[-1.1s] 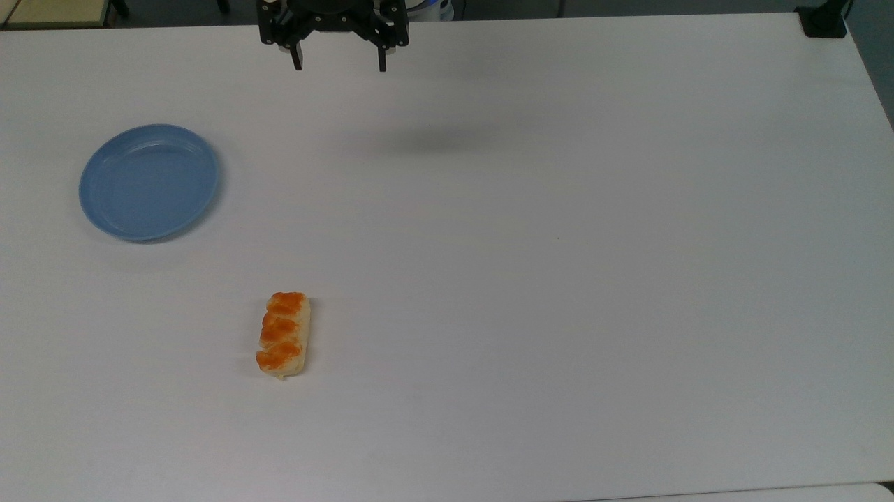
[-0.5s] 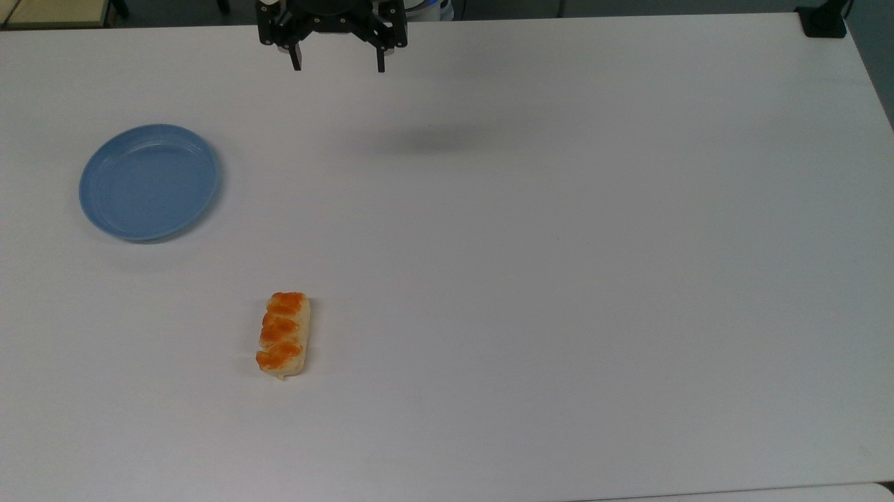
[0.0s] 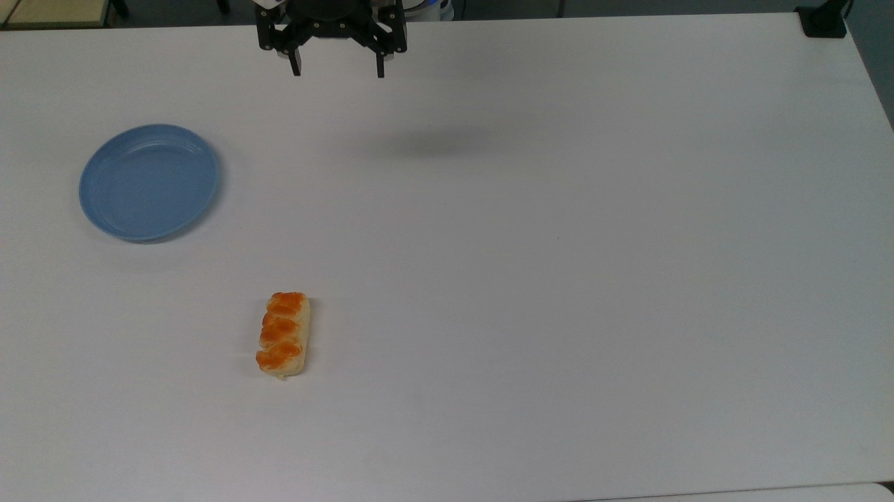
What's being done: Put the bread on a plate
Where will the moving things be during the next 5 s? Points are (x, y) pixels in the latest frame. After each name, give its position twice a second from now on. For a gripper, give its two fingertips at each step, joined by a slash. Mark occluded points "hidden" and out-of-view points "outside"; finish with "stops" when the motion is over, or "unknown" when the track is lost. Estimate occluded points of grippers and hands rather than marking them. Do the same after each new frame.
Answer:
golden-topped bread roll: (284, 335) (284, 335) (284, 335) (284, 335) (272, 336) (220, 267) (174, 192) (174, 182) stops
gripper: (300, 71)/(377, 73) (262, 153)/(338, 159) (234, 290)/(303, 300) (242, 316)/(306, 326) (266, 327)/(294, 331) (213, 249)/(238, 251) (150, 175)/(174, 177) (156, 171)/(194, 173) (124, 155)/(187, 161) (202, 96)/(276, 102) (281, 77)/(357, 75)

